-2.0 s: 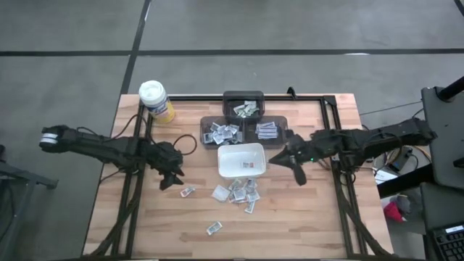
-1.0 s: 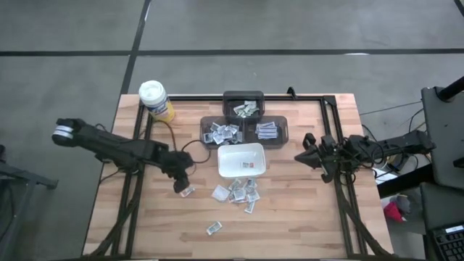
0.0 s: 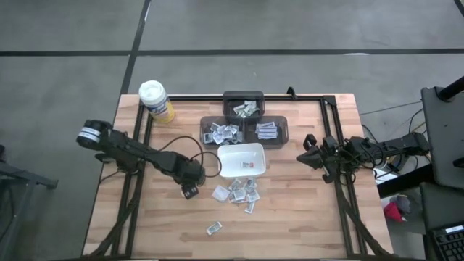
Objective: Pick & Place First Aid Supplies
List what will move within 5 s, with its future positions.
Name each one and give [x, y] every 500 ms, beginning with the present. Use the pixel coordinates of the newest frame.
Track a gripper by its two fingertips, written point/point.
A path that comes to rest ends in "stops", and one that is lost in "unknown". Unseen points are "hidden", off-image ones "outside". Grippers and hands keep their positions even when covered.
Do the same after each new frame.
small white packet with red print: [188, 191] [188, 191] hidden [189, 190] [199, 191] [211, 193] [228, 167] [229, 165] [238, 159] [244, 157] [245, 159]
robot's left gripper: [188, 178]/[193, 186] [188, 178]/[192, 186] [189, 179]/[191, 182] [193, 180]/[193, 180] [196, 179]/[196, 179] [215, 189]/[215, 189] [230, 162]/[230, 162] [232, 156]/[232, 156] [242, 153]/[242, 153] stops
robot's right gripper: [296, 159]/[296, 159] [296, 159]/[296, 159] [296, 159]/[296, 159] [296, 159]/[296, 159] [296, 159]/[296, 159] [296, 159]/[296, 159] [296, 159]/[296, 159] [296, 160]/[296, 160] [291, 169]/[291, 169] stops

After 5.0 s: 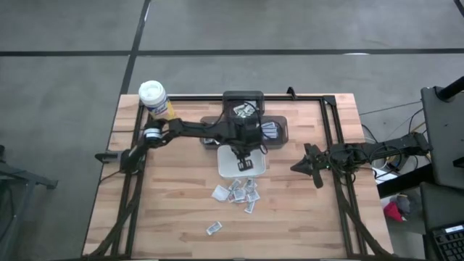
robot's left gripper: [246, 153]/[246, 153] [248, 156]/[248, 156] [250, 157]/[251, 160] [246, 157]/[249, 163] [233, 194]/[237, 200] [220, 209]/[226, 214] [213, 216]/[218, 221] [213, 221]/[218, 225] [211, 222]/[216, 226] [213, 222]/[213, 222] [215, 219]/[215, 219]

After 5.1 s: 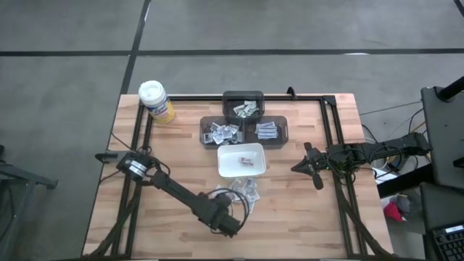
robot's left gripper: [216, 216]/[216, 216] [232, 208]/[232, 208] [249, 182]/[249, 182] [251, 155]/[251, 155] [244, 146]/[244, 146] [244, 147]/[244, 147] [240, 156]/[240, 156] [240, 158]/[240, 158] [241, 157]/[241, 157] [241, 153]/[242, 158] [241, 142]/[242, 148]

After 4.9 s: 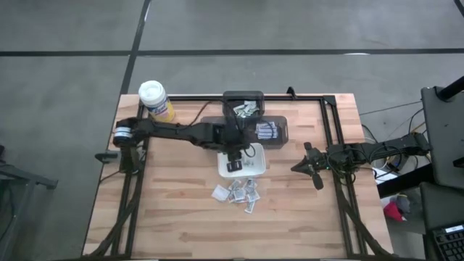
robot's left gripper: [240, 146]/[241, 152] [232, 136]/[235, 142] [222, 142]/[224, 147] [211, 152]/[211, 156] [204, 157]/[205, 161] [203, 159]/[204, 163] [200, 160]/[200, 165] [192, 164]/[191, 169] [190, 165]/[189, 170] [190, 169]/[187, 174] [189, 172]/[186, 177]
robot's right gripper: [291, 170]/[291, 170] [291, 170]/[291, 170] [290, 167]/[290, 167] [295, 160]/[295, 160] [293, 161]/[293, 161] [279, 173]/[279, 173] [265, 177]/[265, 177] [256, 197]/[256, 197] [256, 216]/[256, 216] [250, 226]/[251, 226] [244, 221]/[248, 219]

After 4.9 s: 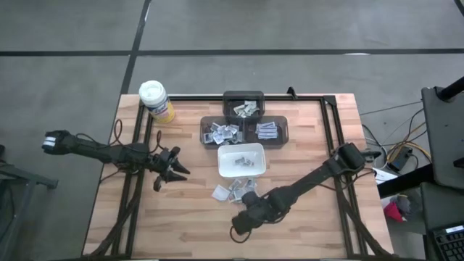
small white printed packet: hidden hidden hidden hidden hidden hidden hidden hidden [249, 208] [254, 219] [260, 227]
robot's right gripper: [246, 224]/[250, 222] [246, 216]/[251, 216] [245, 213]/[250, 214] [249, 210]/[253, 211] [248, 215]/[253, 217] [248, 218]/[251, 219] [250, 211]/[254, 212] [251, 209]/[255, 210] [251, 210]/[255, 211] [255, 221]/[258, 222] [266, 232]/[268, 232]

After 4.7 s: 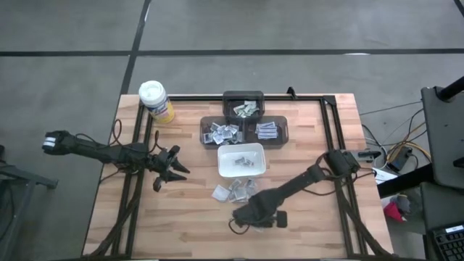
robot's right gripper: [261, 227]/[263, 227] [266, 232]/[268, 232] [266, 232]/[268, 232] [267, 233]/[269, 233] [268, 234]/[269, 234] [268, 239]/[270, 239] [259, 235]/[261, 235] stops

